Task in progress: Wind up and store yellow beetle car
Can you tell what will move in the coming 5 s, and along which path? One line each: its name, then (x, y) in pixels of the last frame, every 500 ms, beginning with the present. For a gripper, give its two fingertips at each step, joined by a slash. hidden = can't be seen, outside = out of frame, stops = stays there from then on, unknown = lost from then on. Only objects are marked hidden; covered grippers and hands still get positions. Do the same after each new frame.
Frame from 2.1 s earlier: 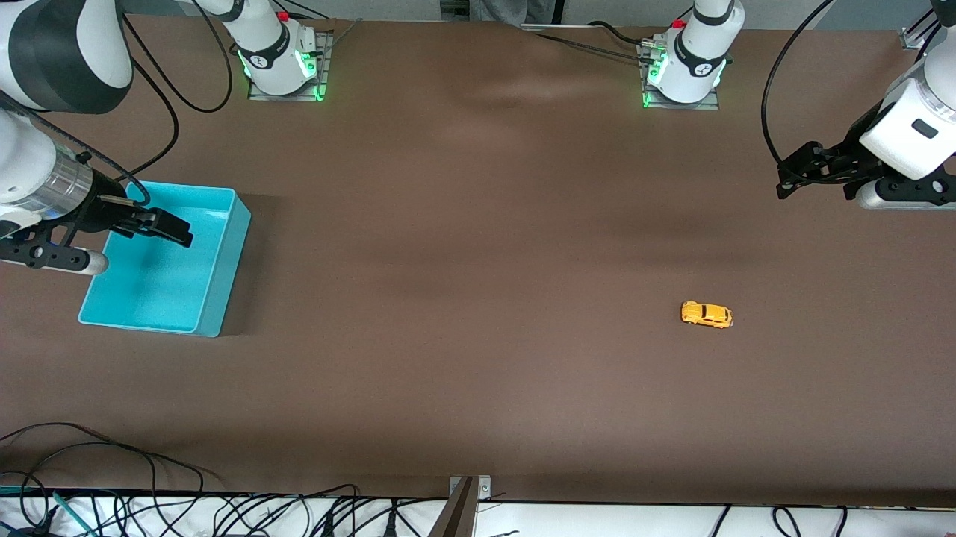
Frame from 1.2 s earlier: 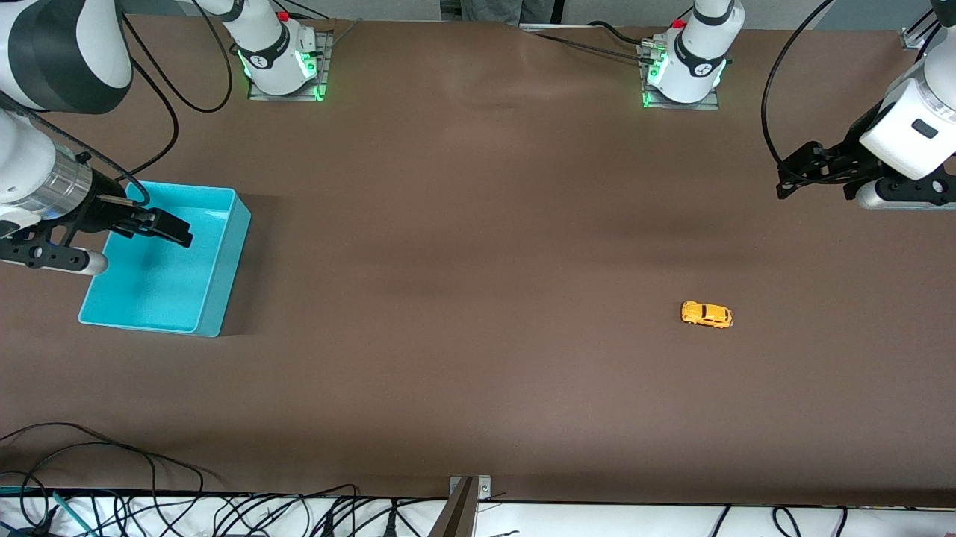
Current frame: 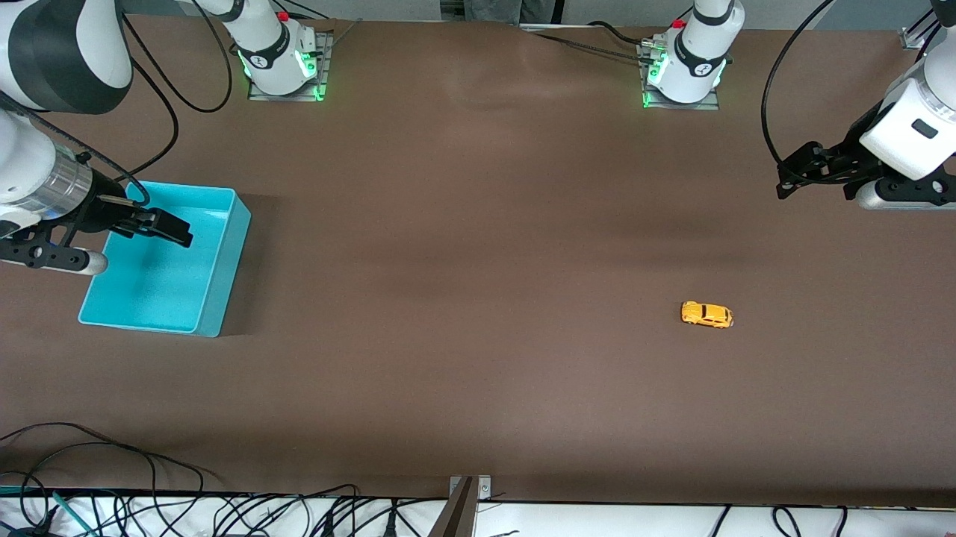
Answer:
robot's left gripper: (782, 192)/(843, 193) (782, 192)/(843, 193) (782, 192)/(843, 193) (782, 192)/(843, 193) (782, 192)/(843, 193) (782, 192)/(843, 193) (769, 201)/(828, 210) (751, 231)/(801, 254) (756, 277)/(789, 315) (734, 292)/(750, 333) (715, 292)/(721, 330)

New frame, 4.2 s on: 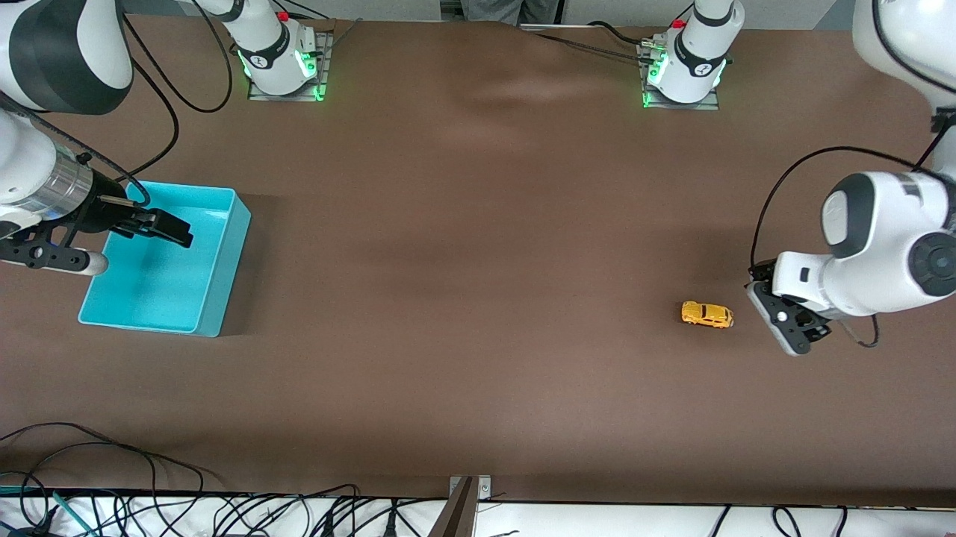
yellow beetle toy car: (707, 315) (707, 315) (706, 315) (705, 313) (706, 312) (718, 310) (754, 310) (779, 309) (791, 309) (803, 309) (777, 306)
robot's left gripper: (752, 286)/(779, 326) (727, 293)/(739, 334) (715, 291)/(718, 329) (711, 297)/(712, 324) (710, 302)/(711, 320) (720, 301)/(721, 319) (760, 300)/(763, 318) (789, 300)/(792, 318) (808, 300)/(811, 318) (815, 300)/(818, 318) (809, 291)/(812, 324)

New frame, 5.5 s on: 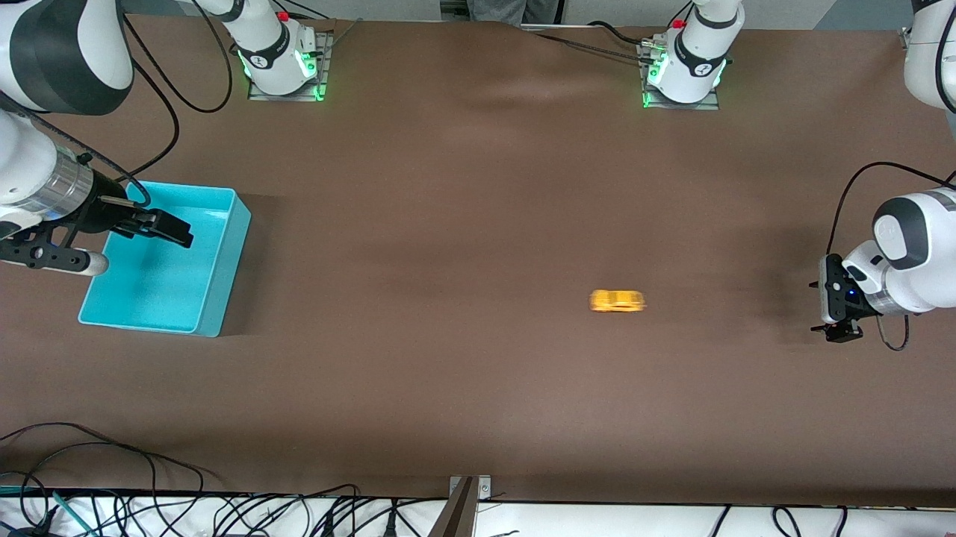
yellow beetle toy car: (617, 301) (373, 296) (281, 301) (269, 301) (269, 301) (269, 301) (269, 301) (269, 301) (270, 301) (267, 299) (245, 296)
robot's left gripper: (815, 288)/(817, 329) (805, 285)/(808, 329) (784, 279)/(791, 324) (761, 259)/(786, 302) (755, 231)/(805, 263) (763, 197)/(824, 211) (763, 174)/(823, 184) (769, 175)/(829, 182) (780, 176)/(841, 182) (794, 177)/(855, 182) (796, 177)/(857, 182)
robot's right gripper: (136, 233)/(187, 241) (136, 233)/(187, 241) (136, 233)/(187, 241) (144, 243)/(198, 240) (178, 283)/(221, 254) (216, 315)/(242, 276) (250, 319)/(261, 278) (253, 308)/(263, 269) (258, 312)/(268, 276) (269, 306)/(273, 288) (236, 304)/(242, 286)

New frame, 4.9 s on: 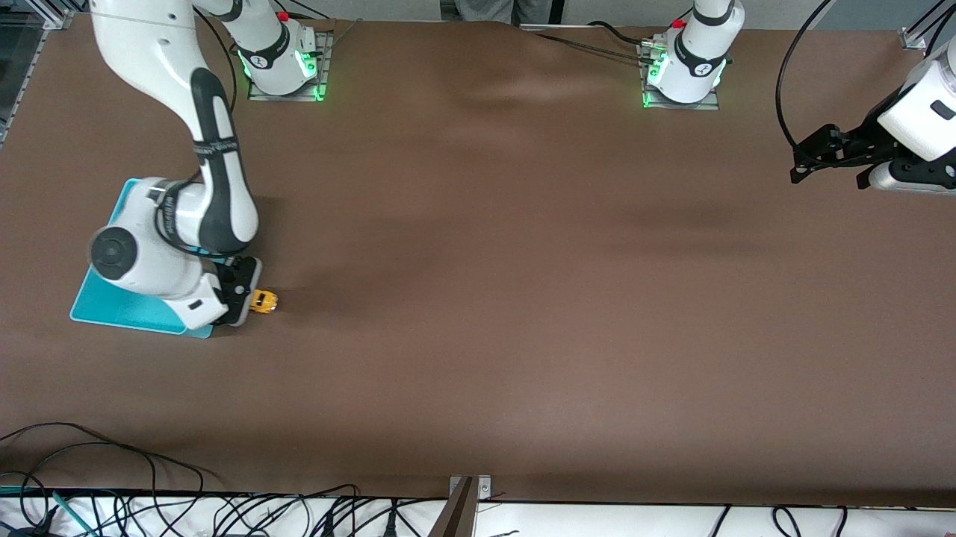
yellow beetle toy car: (254, 298) (190, 283) (161, 270) (166, 260) (179, 255) (182, 255) stops
robot's right gripper: (245, 306)/(251, 287) (177, 290)/(185, 270) (145, 274)/(155, 257) (157, 264)/(167, 248) (170, 261)/(179, 245) (173, 261)/(181, 245) (169, 267)/(182, 241) (158, 284)/(182, 248) (112, 278)/(155, 248) (111, 248)/(163, 244) (129, 237)/(181, 239)

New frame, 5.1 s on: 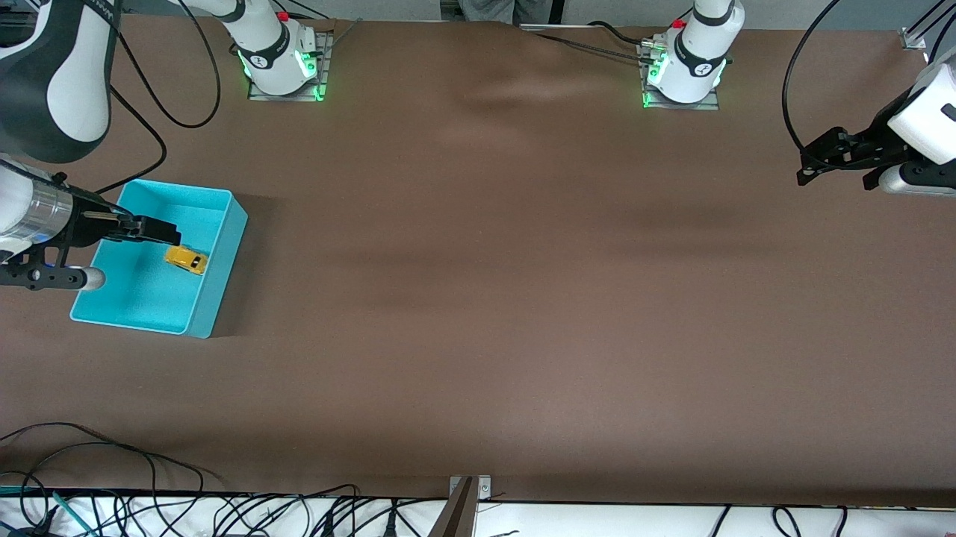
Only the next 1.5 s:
robot's right gripper: (125, 235)/(177, 239) (117, 235)/(171, 237) (89, 222)/(144, 224) (91, 216)/(146, 218)

